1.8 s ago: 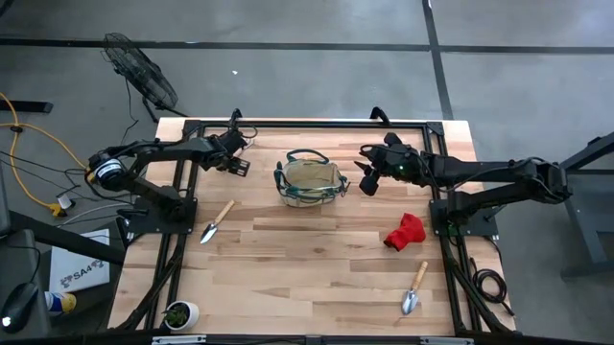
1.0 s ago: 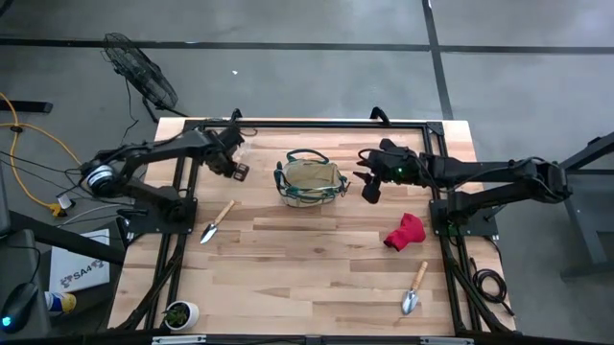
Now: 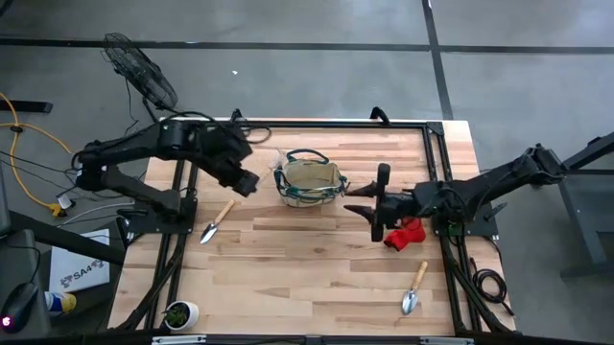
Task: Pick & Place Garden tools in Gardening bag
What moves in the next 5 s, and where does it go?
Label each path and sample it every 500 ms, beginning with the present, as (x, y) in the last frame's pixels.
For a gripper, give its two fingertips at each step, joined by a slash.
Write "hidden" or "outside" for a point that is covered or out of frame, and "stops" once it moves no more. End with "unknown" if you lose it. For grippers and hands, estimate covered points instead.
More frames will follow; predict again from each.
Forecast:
wooden-handled hand rake: (268, 169) (313, 189) (321, 195) (326, 200) (327, 200) (328, 203) (329, 204) (331, 195) stops
robot's left gripper: (254, 187)/(256, 189) (293, 204)/(296, 206) (306, 213)/(308, 215) (305, 212)/(307, 214) (307, 209)/(309, 212) (303, 198)/(309, 206) (298, 176)/(302, 185) (304, 185)/(305, 196) (310, 186)/(311, 197) stops
robot's right gripper: (344, 205)/(345, 195) (342, 208)/(343, 195) (326, 198)/(327, 186) (324, 198)/(324, 192) (324, 195)/(324, 195) (326, 197)/(326, 197) (327, 202)/(327, 202) (322, 196)/(322, 196) stops

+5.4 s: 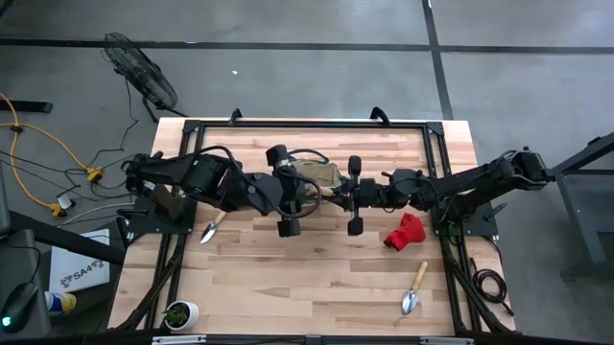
robot's left gripper: (315, 181)/(317, 192) (327, 177)/(329, 189) (332, 175)/(335, 187) (338, 179)/(340, 188) (338, 182)/(339, 187) (333, 180)/(334, 186) stops
robot's right gripper: (319, 195)/(319, 194) (323, 193)/(323, 193) (324, 192)/(324, 192) (324, 192)/(324, 192) (323, 193)/(323, 193) (321, 201)/(320, 193) (322, 208)/(321, 189) (326, 206)/(324, 187) (326, 208)/(324, 188) (325, 202)/(326, 182) (328, 195)/(330, 175)

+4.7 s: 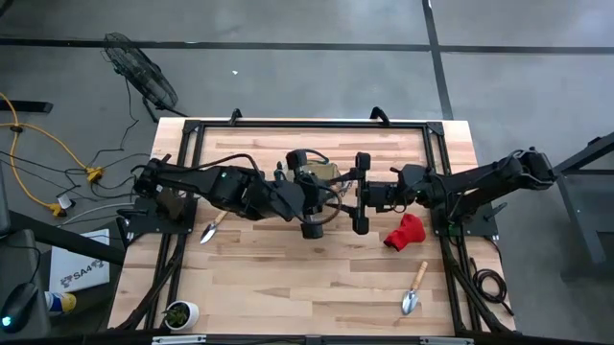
wooden-handled hand rake: (330, 190) (325, 188) (318, 187) (310, 195) (312, 189) stops
robot's left gripper: (335, 182)/(336, 187) (328, 178)/(329, 183) (317, 192)/(319, 197) (315, 212)/(316, 216) (318, 196)/(320, 200) (317, 190)/(318, 194) stops
robot's right gripper: (326, 203)/(326, 182) (334, 191)/(337, 171) (353, 196)/(355, 178) (356, 199)/(357, 181) stops

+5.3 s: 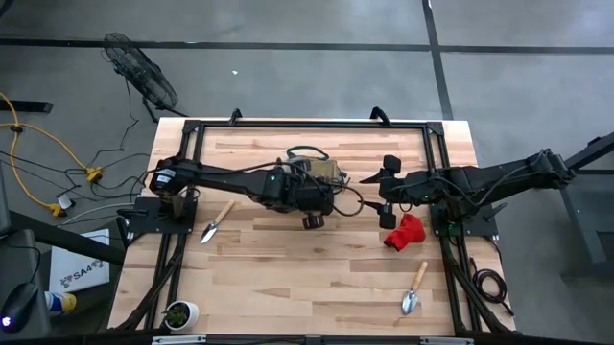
wooden-handled hand rake: (313, 188) (312, 188) (312, 184) (311, 180) (310, 176) (310, 175) (310, 175) (309, 173) stops
khaki gardening bag with green handles: (311, 177) (311, 176) (310, 169) (310, 165) (309, 162) stops
robot's left gripper: (319, 186)/(320, 190) (319, 194)/(320, 198) (319, 185)/(320, 189) (318, 181)/(319, 185) (317, 174)/(318, 178) (317, 173)/(319, 180) (314, 167)/(316, 174) (312, 162)/(315, 169) (310, 160)/(312, 167) (310, 160)/(313, 167) (312, 153)/(315, 160)

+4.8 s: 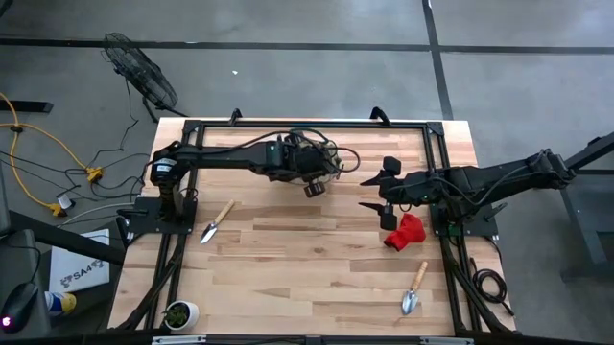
robot's left gripper: (314, 156)/(317, 163) (308, 159)/(309, 161) (301, 183)/(301, 183) (299, 191)/(299, 191) (306, 186)/(306, 186) (308, 180)/(308, 180) (305, 166)/(305, 166) (309, 172)/(309, 172) (312, 173)/(312, 173) (305, 168)/(305, 168) (304, 165)/(304, 165)

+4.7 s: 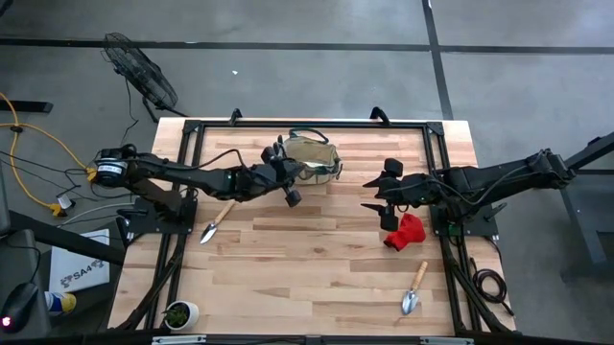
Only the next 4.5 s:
robot's left gripper: (303, 166)/(303, 166) (304, 166)/(304, 166) (303, 169)/(303, 169) (301, 161)/(301, 161) (298, 174)/(298, 174) (299, 181)/(299, 181) (300, 163)/(300, 164) (295, 177)/(295, 177) (302, 174)/(302, 174) (302, 171)/(302, 171)

